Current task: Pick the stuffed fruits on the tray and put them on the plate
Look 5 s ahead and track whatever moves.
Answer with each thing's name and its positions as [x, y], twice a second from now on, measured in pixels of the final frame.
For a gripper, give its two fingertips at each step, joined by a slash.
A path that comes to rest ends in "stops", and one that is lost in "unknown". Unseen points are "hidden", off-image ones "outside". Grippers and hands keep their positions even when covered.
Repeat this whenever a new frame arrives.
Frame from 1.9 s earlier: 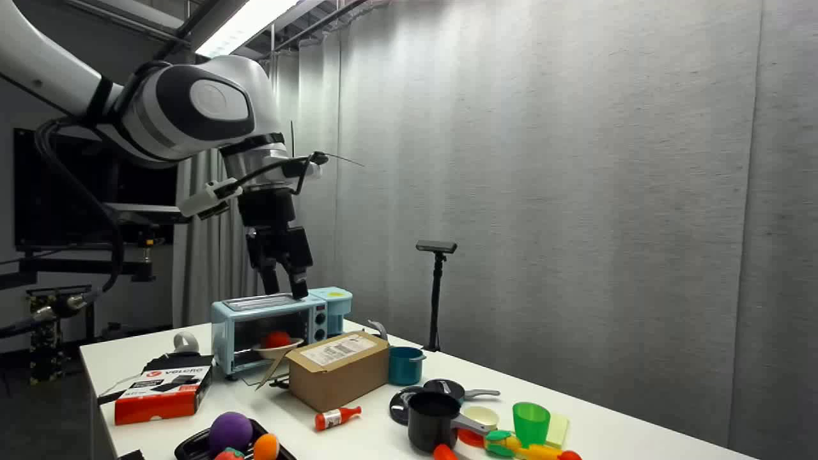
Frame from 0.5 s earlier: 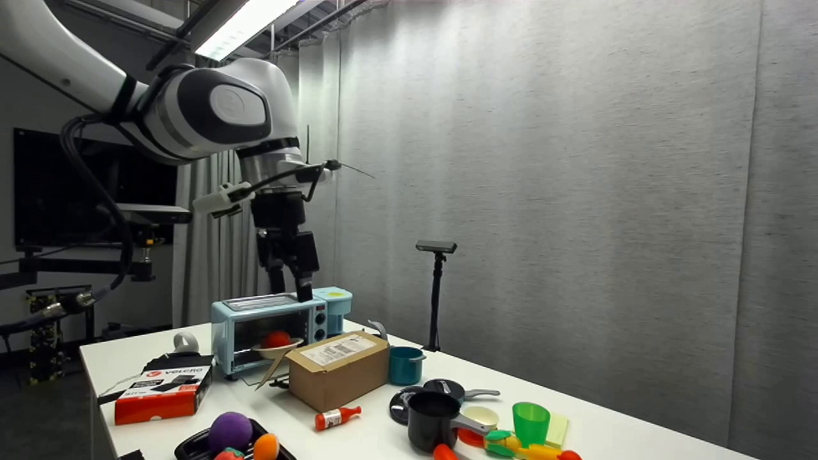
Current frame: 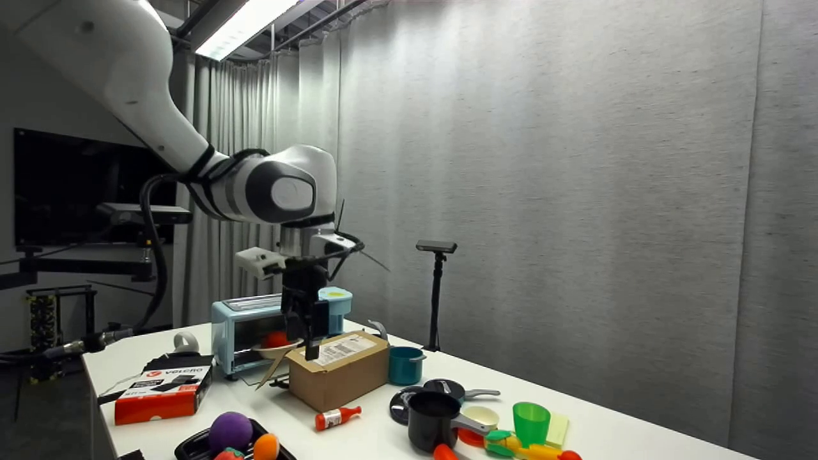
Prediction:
plush watermelon slice: hidden hidden hidden hidden hidden [247, 457] [287, 429] [347, 417] [409, 452] hidden hidden
gripper: [312, 358]/[294, 341] [300, 391]/[283, 370] [294, 421]/[280, 395] outside/[250, 439] outside outside [294, 426]/[292, 423] [362, 411]/[360, 409] [415, 452]/[414, 448] outside/[390, 444] [331, 449]/[334, 416]

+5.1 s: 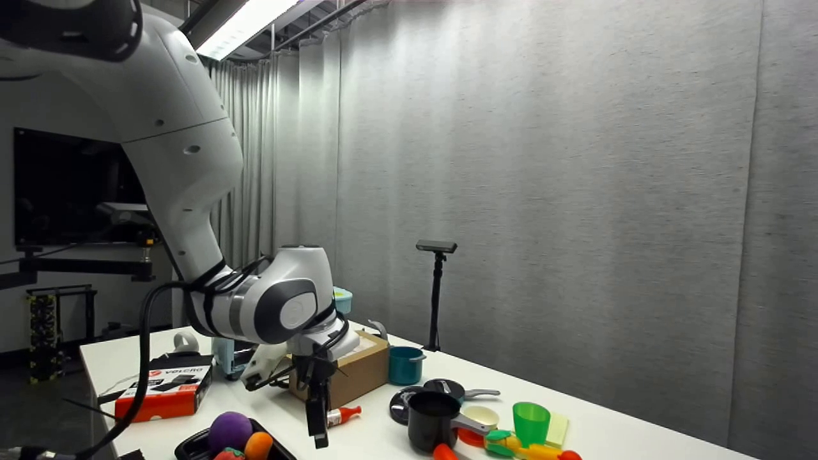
plush orange: [258, 447] [258, 447] [258, 447] [258, 447] [258, 448] [259, 451] [281, 449] [356, 431] [392, 449] [394, 454] [365, 443]
gripper: [323, 444]/[326, 412] [286, 428]/[283, 395] outside/[251, 428] outside/[255, 428] [267, 459]/[257, 427] outside/[259, 442] [271, 450]/[269, 443] [359, 413]/[357, 409] outside/[401, 457] outside/[399, 458] [376, 445]/[373, 432]

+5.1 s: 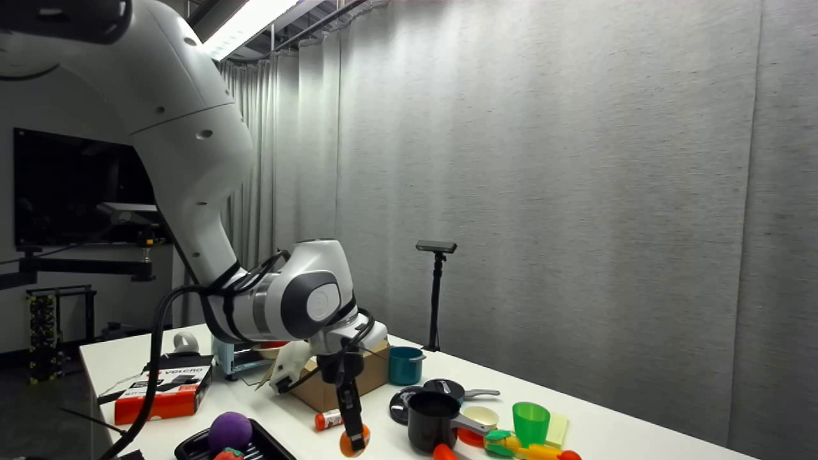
gripper: [361, 446]/[357, 429] [322, 451]/[322, 424] [293, 453]/[296, 422] [310, 455]/[308, 428] [309, 458]/[305, 432] [309, 458]/[306, 432] outside/[308, 433] outside/[314, 451] outside outside/[351, 457] outside/[409, 459]

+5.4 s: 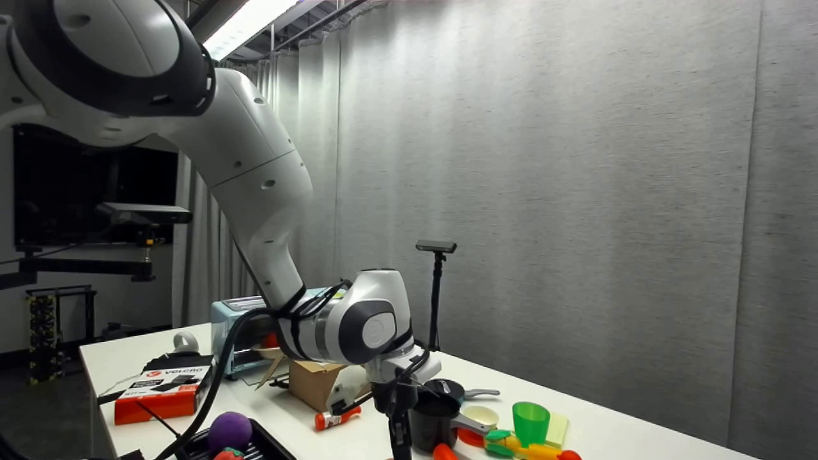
purple plush fruit: [230, 433] [230, 433] [230, 433] [230, 433] [230, 433] [230, 433] [230, 433] [230, 433] [229, 436] [248, 436] [305, 403]
gripper: outside outside/[388, 459] outside/[339, 432] [325, 446]/[311, 414] [276, 442]/[268, 409] [277, 443]/[269, 410] [256, 448]/[249, 412] [236, 450]/[229, 413] [229, 446]/[224, 425] [247, 443]/[243, 434] [305, 410]/[302, 403]

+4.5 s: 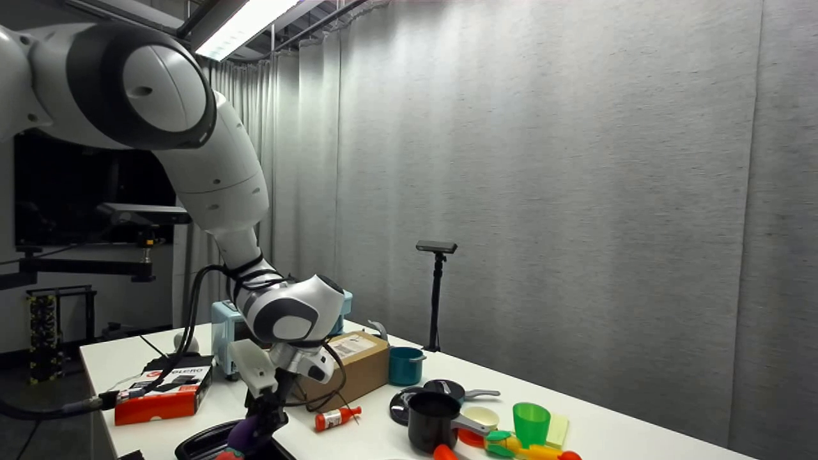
purple plush fruit: [249, 436] [309, 401] [300, 411] [239, 436] [240, 435] [250, 432] [262, 426] [280, 413] [296, 414] [312, 415] [312, 415]
plush strawberry: [229, 457] [229, 457] [229, 457] hidden [198, 459] hidden hidden hidden hidden hidden hidden
gripper: [249, 443]/[245, 434] [308, 408]/[305, 401] [295, 424]/[292, 408] outside/[188, 450] outside outside [242, 447]/[242, 446] [257, 435]/[247, 425] [261, 426]/[242, 407] [287, 407]/[269, 390] [307, 401]/[292, 388]

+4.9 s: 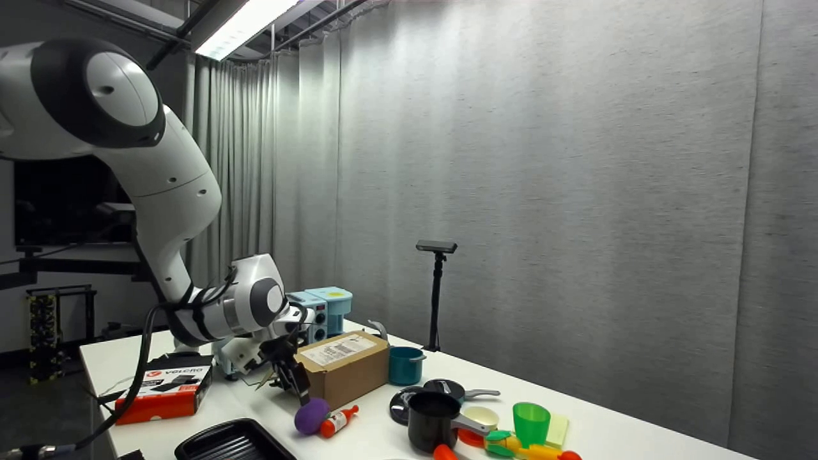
purple plush fruit: [312, 415] [312, 417] [313, 418] [313, 412] [312, 408] [307, 413] [321, 422] [357, 413] [372, 436] [373, 456] [379, 447]
gripper: [305, 401]/[289, 388] [314, 409]/[301, 398] [318, 418]/[308, 409] [316, 418]/[311, 414] [314, 409]/[310, 405] [311, 413]/[307, 411] [324, 422]/[321, 418] [358, 415]/[356, 411] [376, 441]/[376, 436] outside [378, 454]/[379, 448]

